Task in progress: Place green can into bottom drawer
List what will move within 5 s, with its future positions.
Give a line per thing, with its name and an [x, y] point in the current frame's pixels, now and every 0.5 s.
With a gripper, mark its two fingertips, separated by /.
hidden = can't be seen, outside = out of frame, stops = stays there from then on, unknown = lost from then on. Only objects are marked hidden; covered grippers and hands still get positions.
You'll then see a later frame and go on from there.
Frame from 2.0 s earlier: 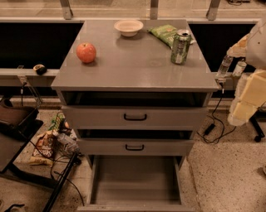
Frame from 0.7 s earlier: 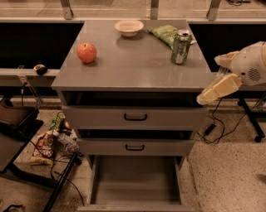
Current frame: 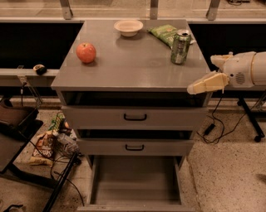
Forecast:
green soda can: [181, 47] [181, 47] [180, 47] [180, 46] [180, 46] [179, 46] [179, 46] [177, 46] [170, 46] [172, 46] [171, 38]
robot gripper: [188, 90]/[211, 59] [184, 88]/[207, 58] [179, 84]/[202, 54] [173, 77]/[195, 49] [168, 71]/[189, 44] [169, 66]/[192, 40] [170, 60]/[194, 37] [167, 56]/[182, 39] [162, 52]/[170, 40] [164, 51]/[171, 40] [164, 45]/[172, 32]

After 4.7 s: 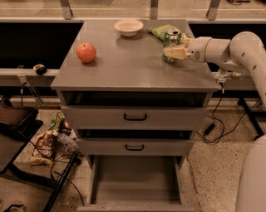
green soda can: [171, 46] [172, 34] [178, 46] [189, 70] [199, 94] [206, 134] [200, 141] [188, 146] [168, 161] [161, 167] [158, 169]
robot gripper: [163, 51]/[171, 40] [164, 42]/[172, 28] [170, 55]/[179, 40] [179, 81]/[189, 63] [188, 106]/[199, 87] [196, 145]/[208, 130] [191, 151]/[202, 136] [179, 156]/[190, 140] [159, 170]/[170, 154] [153, 176]/[164, 160] [150, 177]/[161, 162]

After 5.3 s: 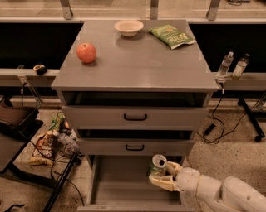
green soda can: [157, 169] [152, 176] [149, 181] [151, 177] [148, 177] [144, 181] [140, 183] [135, 183] [132, 182] [132, 183] [133, 187]
robot gripper: [149, 178]/[160, 163] [146, 185]/[154, 171] [144, 189]/[151, 175] [145, 184]/[153, 171] [144, 184]/[151, 171] [140, 188]/[146, 174] [137, 190]/[142, 176] [131, 190]/[136, 177] [129, 189]/[134, 176] [129, 192]/[135, 174] [131, 200]/[137, 168]

